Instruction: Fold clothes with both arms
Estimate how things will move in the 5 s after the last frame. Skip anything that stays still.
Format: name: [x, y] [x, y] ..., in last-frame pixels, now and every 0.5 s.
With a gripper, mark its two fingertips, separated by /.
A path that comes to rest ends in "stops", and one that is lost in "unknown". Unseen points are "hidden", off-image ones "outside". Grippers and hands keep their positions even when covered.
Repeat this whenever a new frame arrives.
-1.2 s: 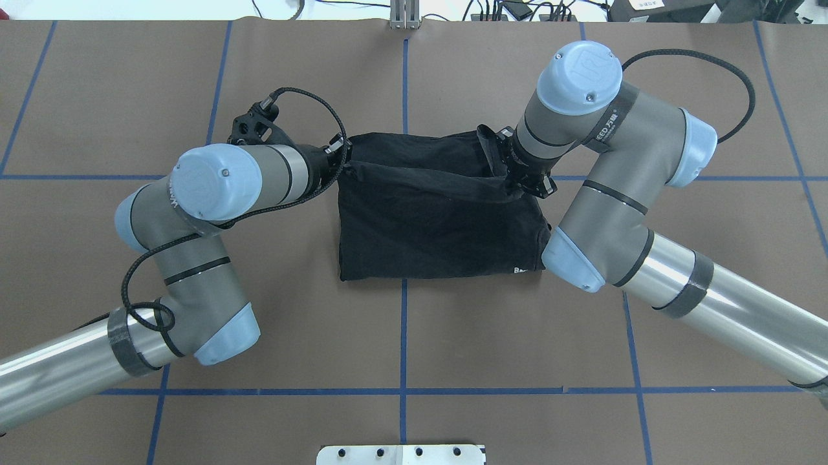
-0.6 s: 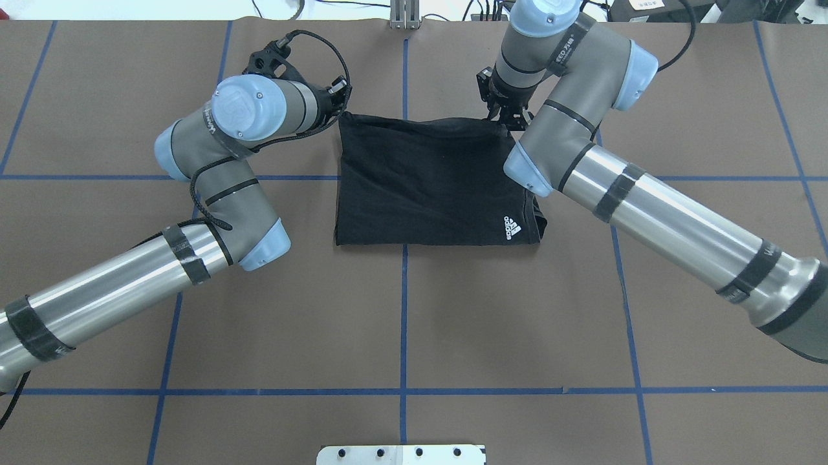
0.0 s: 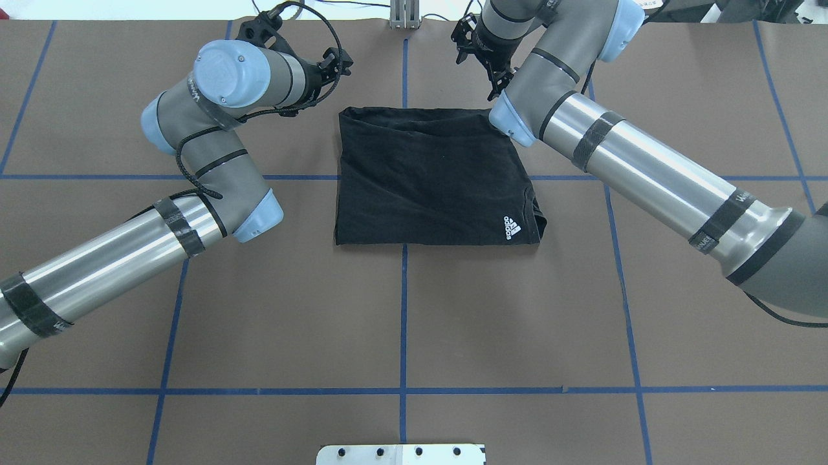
robot's left gripper: [316, 100]/[345, 75] [296, 103]/[333, 80] [194, 122]/[237, 118] [56, 124]/[100, 138] outside outside outside outside outside outside outside
robot's right gripper: [461, 65]/[490, 98] [474, 56]/[507, 89] [572, 103]/[619, 114] [689, 128]/[738, 129] [794, 159]/outside outside outside outside outside outside outside

